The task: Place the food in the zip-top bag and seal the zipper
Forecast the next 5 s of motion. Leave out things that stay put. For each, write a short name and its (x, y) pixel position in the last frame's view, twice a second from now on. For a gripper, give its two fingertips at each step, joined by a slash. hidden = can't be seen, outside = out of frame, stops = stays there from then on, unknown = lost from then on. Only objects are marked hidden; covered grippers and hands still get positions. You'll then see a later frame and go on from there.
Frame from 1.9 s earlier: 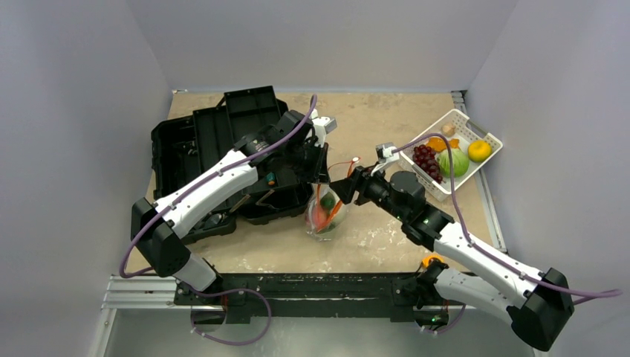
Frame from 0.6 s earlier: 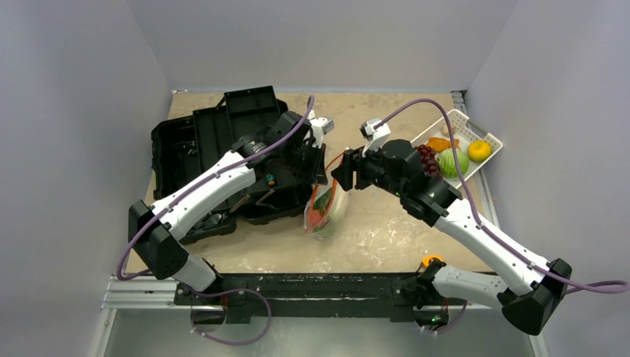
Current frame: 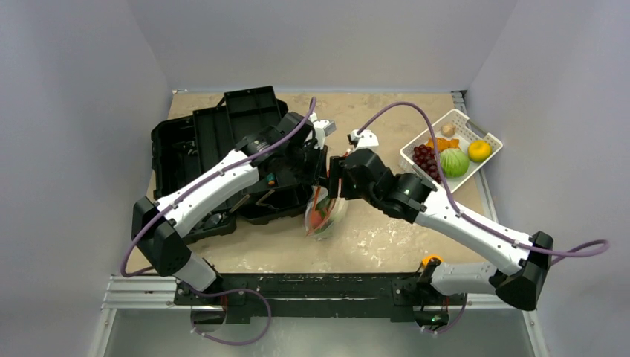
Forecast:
robot's right gripper: (328, 183)/(347, 182) (341, 186)/(348, 186) (347, 176)/(347, 176) (338, 179)/(338, 179) (335, 170)/(350, 169) (365, 132)/(398, 131) (413, 129)/(440, 144) (419, 149)/(440, 166) (415, 155)/(436, 171) (419, 160)/(427, 164) (432, 145)/(434, 146)

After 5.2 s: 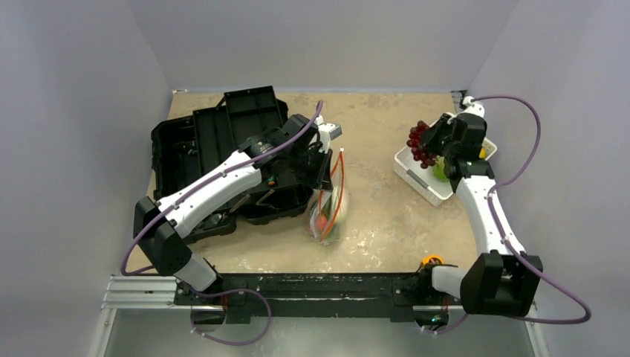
clear zip-top bag with orange zipper: (329, 202) (329, 202) (329, 202) (335, 204) (333, 205) (335, 209) (338, 209) (341, 207) stops
bunch of dark red grapes: (422, 144) (357, 152) (354, 162) (339, 179) (325, 187) (330, 199) (337, 198) (345, 191) (346, 192) (342, 201) (341, 202)
robot's right gripper: (425, 135)/(427, 136) (358, 141)/(359, 141) (358, 155)/(359, 154) (349, 175)/(349, 173) (330, 180)/(330, 178) (336, 192)/(337, 191) (348, 192)/(349, 191) (354, 182)/(356, 182) (353, 182)/(362, 181) (341, 172)/(359, 169) (370, 133)/(395, 132)

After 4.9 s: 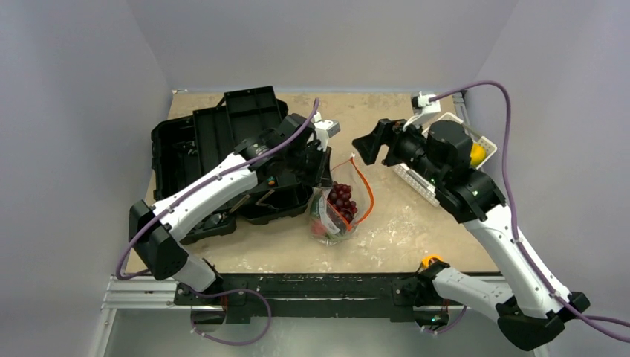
green cabbage: hidden hidden hidden hidden (440, 161) (428, 145) (404, 146) (383, 151) (362, 160) (343, 189) (337, 189)
robot's right gripper: (357, 140)/(380, 137) (415, 134)/(441, 149) (428, 149)/(451, 165) (435, 158)/(457, 171) (444, 164)/(447, 165) (430, 144)/(435, 146) (402, 141)/(409, 143) (362, 156)/(370, 154) (366, 161)/(374, 156) (348, 193)/(353, 188) (337, 193)/(345, 189)

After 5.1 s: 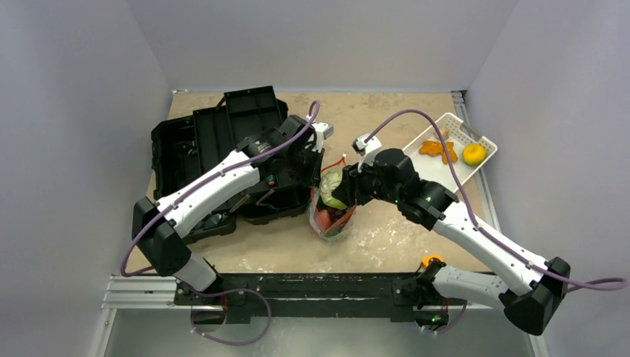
robot's right gripper: (336, 192)/(344, 187) (342, 189)/(355, 183) (328, 187)/(350, 178) (328, 180)/(355, 169) (333, 167)/(362, 156) (372, 144)/(406, 141) (418, 140)/(445, 155) (429, 141)/(445, 157) (441, 127)/(450, 140) (442, 129)/(448, 137) (444, 126)/(448, 131)

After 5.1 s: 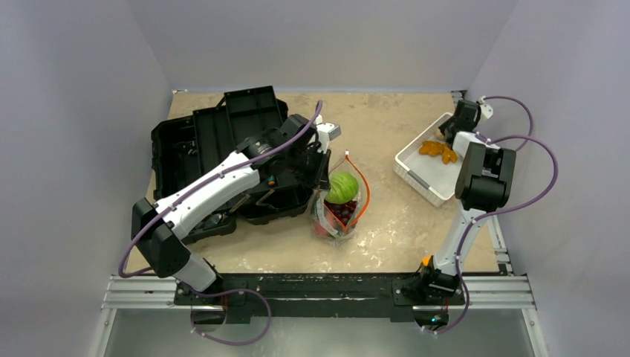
beige garlic bulb: (440, 133) (440, 134) (444, 136) (433, 157) (418, 147) (381, 141) (350, 167) (334, 203) hidden hidden hidden
robot's right gripper: (445, 127)/(448, 130) (448, 129)/(448, 129) (453, 129)/(453, 129) (442, 151)/(442, 152) (437, 141)/(437, 141) (387, 129)/(387, 129) (356, 157)/(356, 157) (331, 196)/(331, 196) (327, 200)/(332, 197) (326, 181)/(332, 176) (355, 150)/(367, 149)

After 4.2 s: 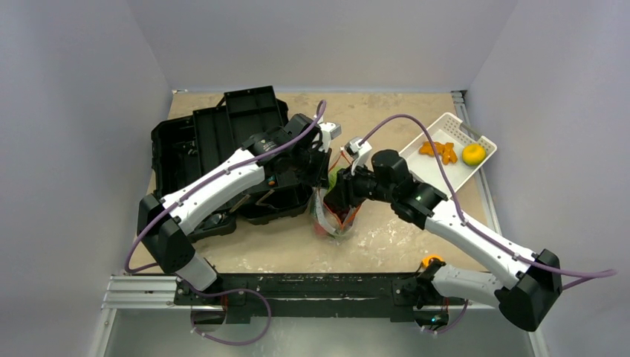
robot's right gripper: (326, 196)/(332, 192) (329, 169)/(335, 165) (379, 141)/(395, 144) (411, 127)/(426, 135) (424, 128)/(441, 135) (445, 144)/(467, 145) (456, 144)/(479, 143) (457, 149)/(481, 150) (462, 154)/(483, 155) (462, 147)/(478, 150) (444, 135)/(459, 144)

